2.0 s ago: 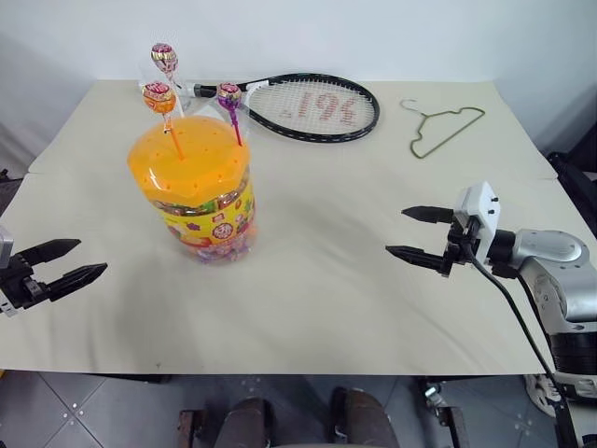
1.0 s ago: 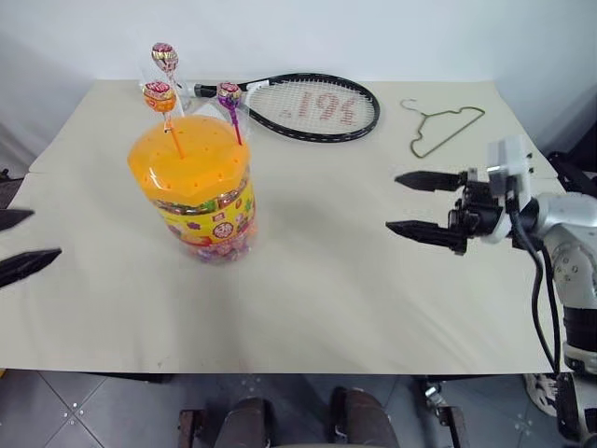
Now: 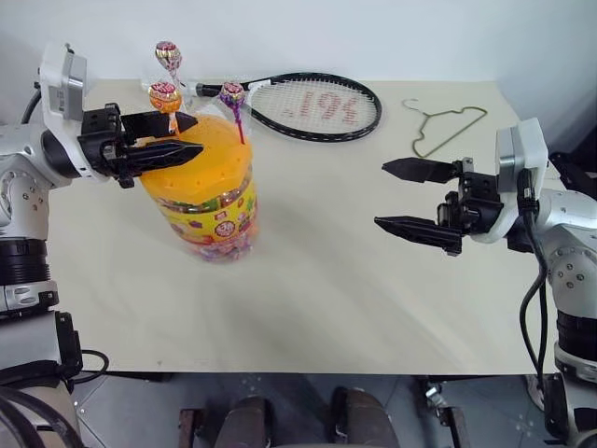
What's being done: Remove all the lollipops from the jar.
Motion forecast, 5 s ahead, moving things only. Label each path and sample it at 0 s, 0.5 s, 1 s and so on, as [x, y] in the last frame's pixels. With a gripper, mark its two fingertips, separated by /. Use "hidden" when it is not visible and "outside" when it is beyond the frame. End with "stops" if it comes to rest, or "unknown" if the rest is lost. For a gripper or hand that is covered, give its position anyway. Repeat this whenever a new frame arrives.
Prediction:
orange lollipop: [169, 110] [169, 81] [122, 158] [75, 236] [60, 281] [65, 274] [64, 275] [62, 276] [61, 276] hidden hidden
pink lollipop with white stick: [173, 68] [181, 67] [178, 66] [175, 65] [176, 64] [173, 64] [169, 64] [165, 63] [166, 62] [168, 61] [159, 16]
purple lollipop: [235, 105] [242, 104] [239, 103] [237, 103] [238, 103] [234, 103] [231, 102] [228, 100] [229, 100] [234, 100] [243, 89]
left gripper: [198, 120]/[204, 147] [201, 103]/[205, 108] [148, 176]/[151, 183] [95, 248]/[97, 257] [68, 284]/[72, 287] [70, 274]/[76, 277] [89, 205]/[105, 222] [112, 117]/[138, 147] [156, 73]/[184, 105] [195, 76]/[205, 91] [176, 15]/[181, 18]
right gripper: [382, 167]/[374, 220] [391, 158]/[382, 211] [380, 160]/[377, 212] [369, 161]/[372, 213] [363, 164]/[370, 215] [362, 165]/[369, 216] [370, 157]/[375, 210] [380, 147]/[381, 203] [402, 122]/[397, 183] [409, 120]/[402, 182] [409, 117]/[401, 178]

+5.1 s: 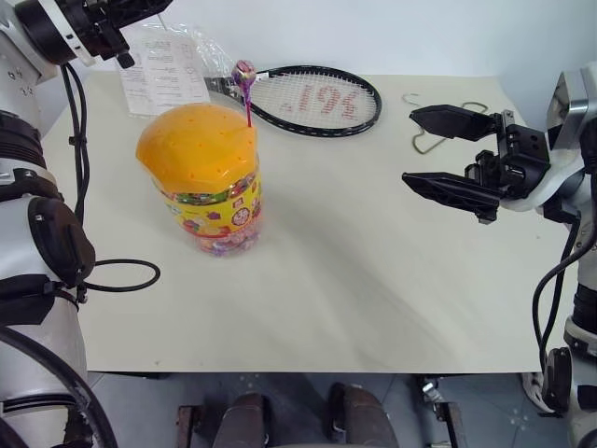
orange lollipop: hidden [57, 279] [56, 275] [46, 279] [50, 281] [50, 281] [48, 283] [34, 293] [31, 295] [34, 293] [39, 290]
pink lollipop with white stick: [157, 5] [40, 56] [32, 211] [41, 229] [50, 217] [47, 218] [47, 218] hidden hidden [29, 227] [34, 225]
purple lollipop: [245, 86] [230, 86] [238, 85] [237, 85] [231, 86] [229, 87] [225, 87] [210, 89] [210, 75] [266, 51] [398, 193]
left gripper: [170, 0]/[174, 0] [79, 81]/[82, 86] [58, 231]/[61, 235] [65, 241]/[71, 245] [59, 211]/[80, 220] [45, 171]/[76, 185] [55, 156]/[66, 205] [63, 159]/[75, 215] [64, 158]/[76, 217] [63, 168]/[72, 230] [53, 202]/[61, 267]
right gripper: [409, 116]/[401, 176] [392, 116]/[389, 174] [376, 119]/[377, 176] [375, 120]/[377, 177] [377, 117]/[378, 175] [361, 108]/[354, 161] [261, 93]/[244, 133] [211, 82]/[189, 107] [200, 75]/[197, 80] [253, 37]/[251, 40] [392, 191]/[389, 196]

